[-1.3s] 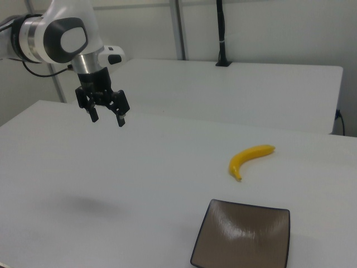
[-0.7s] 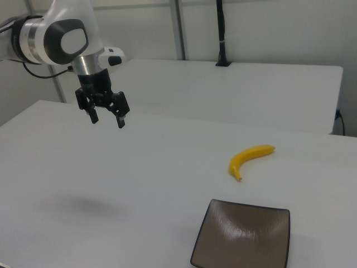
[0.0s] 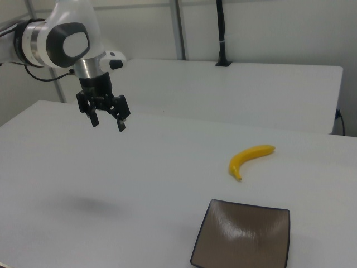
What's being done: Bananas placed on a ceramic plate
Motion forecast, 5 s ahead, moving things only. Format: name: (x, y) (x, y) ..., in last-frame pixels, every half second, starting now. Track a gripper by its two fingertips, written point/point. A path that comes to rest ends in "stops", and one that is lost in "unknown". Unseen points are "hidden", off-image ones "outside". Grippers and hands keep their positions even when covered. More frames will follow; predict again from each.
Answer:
yellow banana: (248, 156) (248, 156) (248, 156) (248, 156) (248, 156) (248, 156) (248, 156) (248, 156) (250, 151) (251, 150) (251, 158)
gripper: (122, 130)/(98, 126) (134, 124)/(111, 120) (160, 129)/(139, 124) (214, 137)/(194, 129) (250, 149)/(230, 140) (255, 158)/(235, 148) (255, 160)/(236, 150) (253, 162)/(238, 154) (249, 161)/(243, 158) (251, 148)/(244, 145) (244, 151)/(237, 148)

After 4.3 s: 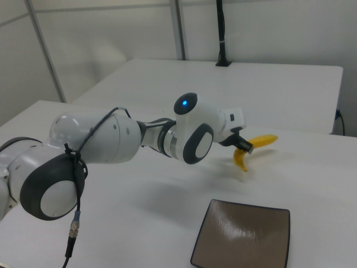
yellow banana: (252, 147) (251, 155) (251, 163) (250, 172) (236, 182) (235, 213) (237, 243) (246, 244) (250, 244) stops
gripper: (251, 152)/(244, 149) (244, 150)/(238, 146) (250, 162)/(242, 160) (252, 176)/(242, 174) (238, 186)/(228, 184) (237, 197)/(219, 193) (242, 205)/(212, 196) (223, 175)/(198, 166) (182, 132)/(161, 121) (152, 124)/(129, 117) (130, 125)/(107, 121)

